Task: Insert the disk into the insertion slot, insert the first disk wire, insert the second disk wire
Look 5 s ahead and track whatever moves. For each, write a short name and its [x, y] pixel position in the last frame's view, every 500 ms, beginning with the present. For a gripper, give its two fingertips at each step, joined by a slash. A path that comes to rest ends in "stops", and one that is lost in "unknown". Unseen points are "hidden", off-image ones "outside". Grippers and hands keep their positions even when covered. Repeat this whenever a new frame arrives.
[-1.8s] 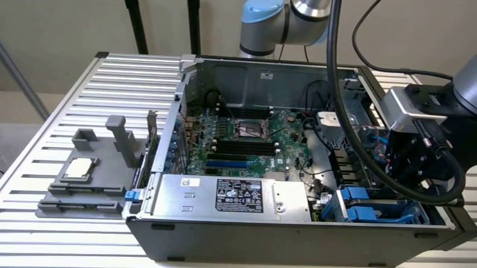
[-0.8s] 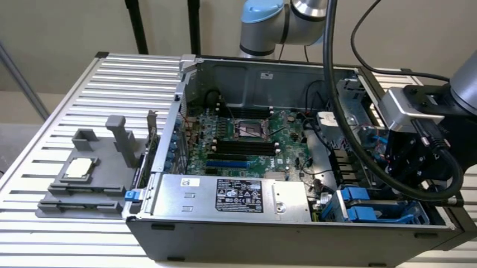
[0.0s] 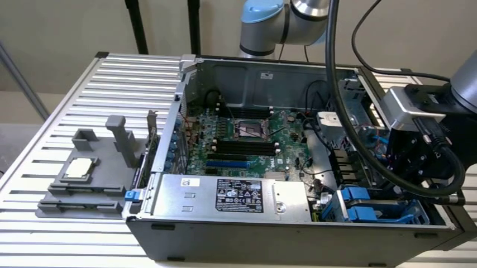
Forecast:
gripper: [387, 187]/[389, 190] [386, 187]/[388, 191] [386, 187]/[388, 191] [387, 183]/[391, 192] [393, 179]/[397, 188] [385, 182]/[389, 192] [384, 183]/[388, 192] [384, 183]/[388, 192] [384, 183]/[388, 192] [386, 179]/[390, 188] [392, 169]/[396, 179]

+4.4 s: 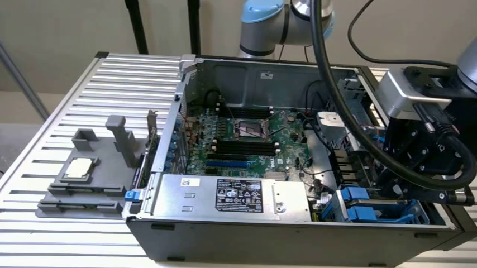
gripper: [385, 181]/[389, 190] [392, 171]/[396, 181] [389, 163]/[393, 172] [387, 157]/[391, 167] [390, 154]/[397, 167] [390, 155]/[396, 169] [387, 156]/[394, 169] [386, 156]/[392, 168] stops

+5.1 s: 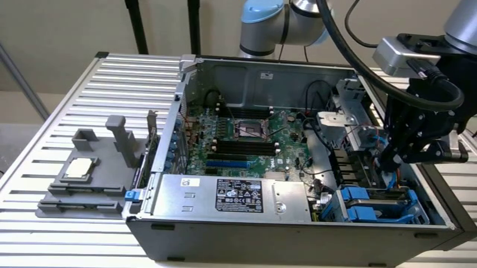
gripper: [386, 160]/[389, 165] [389, 165]/[391, 168] [390, 174]/[392, 177] [389, 179]/[391, 183] [386, 181]/[388, 185] [383, 181]/[385, 184] stops

